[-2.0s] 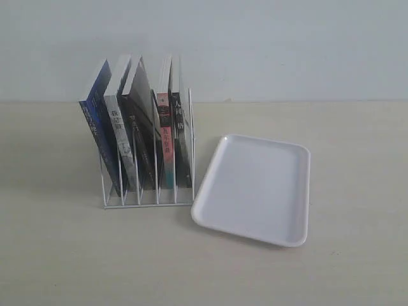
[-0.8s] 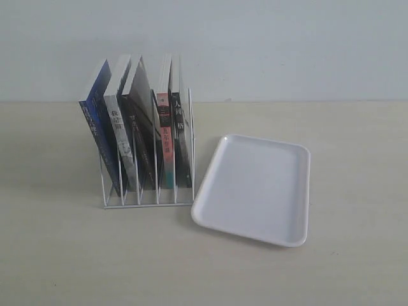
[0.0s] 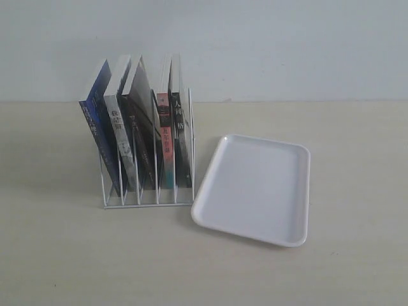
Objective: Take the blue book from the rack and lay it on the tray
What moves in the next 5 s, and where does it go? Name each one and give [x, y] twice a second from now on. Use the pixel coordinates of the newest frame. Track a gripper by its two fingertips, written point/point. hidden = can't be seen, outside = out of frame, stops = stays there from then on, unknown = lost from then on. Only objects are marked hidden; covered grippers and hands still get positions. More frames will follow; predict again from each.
black book with white lettering: [181, 121] [181, 121] [181, 121] [181, 121] [181, 121] [181, 121] [181, 121] [183, 121] [186, 120] [186, 121] [188, 112]
robot's right gripper: outside outside outside [240, 23]/[240, 23] [206, 37]/[210, 36] [168, 89]/[197, 83] [162, 108]/[189, 102] [168, 97]/[194, 91] [170, 88]/[196, 84] [172, 101]/[197, 97] [181, 100]/[188, 100]

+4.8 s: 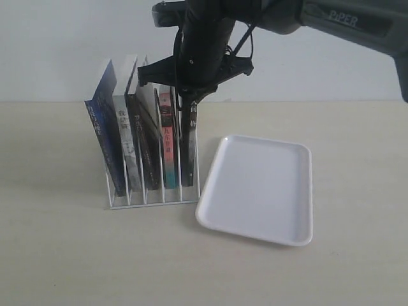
black book with white lettering: [187, 122] [189, 97] [189, 83] [189, 88] [188, 104] [187, 125] stops
book with pink and teal spine: [168, 122] [168, 122] [169, 122] [169, 122] [168, 122] [166, 122] [169, 122] [171, 122] [171, 116] [169, 98] [169, 98]
robot's right gripper: [181, 102]/[188, 101] [181, 75]/[188, 74] [182, 47]/[190, 47] [183, 47]/[190, 46] [178, 84]/[185, 83] [168, 89]/[193, 85] [154, 64]/[165, 64] [144, 89]/[172, 89] [157, 103]/[169, 103] [154, 57]/[168, 58] [154, 57]/[168, 58]

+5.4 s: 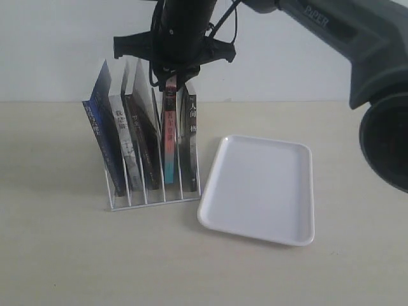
blue book with crescent moon: [105, 126] [105, 126] [105, 126] [105, 126] [105, 126] [105, 126] [107, 127] [110, 128] [113, 129] [110, 84] [111, 62]
book with pink and teal spine: [170, 117] [168, 123] [170, 128] stops
robot's right gripper: [155, 86]/[167, 86] [148, 90]/[166, 90] [133, 49]/[158, 50] [89, 15]/[89, 15] outside [39, 51]/[73, 52] [74, 100]/[101, 98] [92, 110]/[101, 109] [92, 110]/[101, 109] [89, 35]/[99, 35] [93, 25]/[104, 25]

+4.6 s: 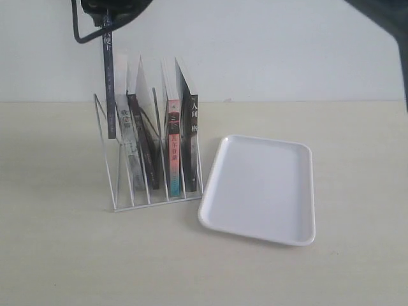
blue book with crescent moon: [110, 73] [112, 59] [130, 36] [155, 14] hidden hidden [255, 105] [247, 134] [242, 139] [246, 141] [250, 142]
robot's right gripper: [90, 19]/[101, 19] [93, 25]/[104, 25] outside outside outside outside [297, 112]/[299, 101] [266, 134]/[267, 126] [261, 147]/[262, 139] [271, 159]/[280, 135] [277, 161]/[292, 140]

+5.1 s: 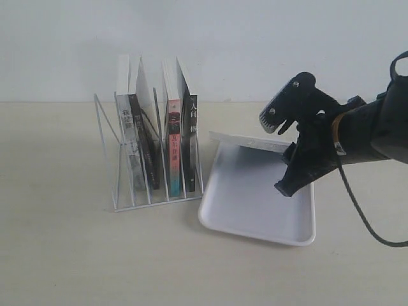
blue book with crescent moon: [251, 142] [260, 188] [258, 191] stops
robot's right gripper: [279, 160]/[296, 140] [284, 138]/[306, 121] [361, 107]/[362, 107] outside outside outside outside outside outside outside outside

